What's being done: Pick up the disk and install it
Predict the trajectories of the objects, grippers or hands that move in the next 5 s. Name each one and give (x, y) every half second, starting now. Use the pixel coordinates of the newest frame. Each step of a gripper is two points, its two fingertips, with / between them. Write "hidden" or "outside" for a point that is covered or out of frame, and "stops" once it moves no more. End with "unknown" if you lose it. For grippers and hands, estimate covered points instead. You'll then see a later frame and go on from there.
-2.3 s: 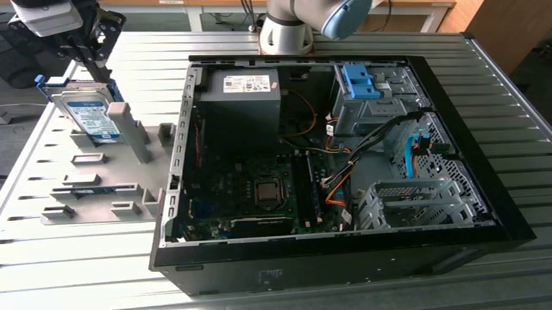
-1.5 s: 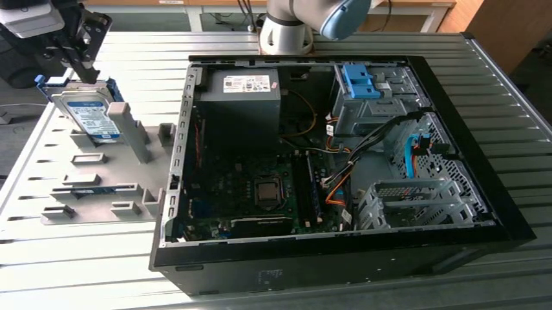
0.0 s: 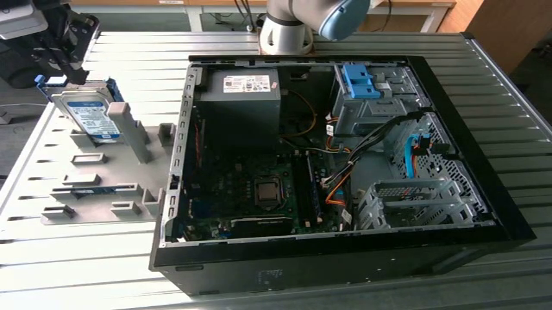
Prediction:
black robot gripper: (78, 84)/(80, 80) (76, 84)/(79, 80) (75, 84)/(77, 81) (73, 84)/(75, 81) (71, 84)/(74, 81) (70, 84)/(72, 81) (69, 84)/(71, 81) stops

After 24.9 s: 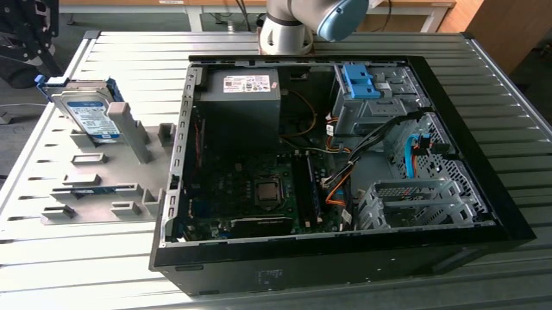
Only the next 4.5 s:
black robot gripper: (55, 75)/(58, 71) (55, 75)/(57, 71) (54, 74)/(57, 71) (54, 74)/(56, 71) (49, 75)/(52, 71) (49, 76)/(52, 71) (48, 78)/(54, 72) (48, 82)/(57, 73) (46, 90)/(59, 74) (46, 95)/(59, 75)

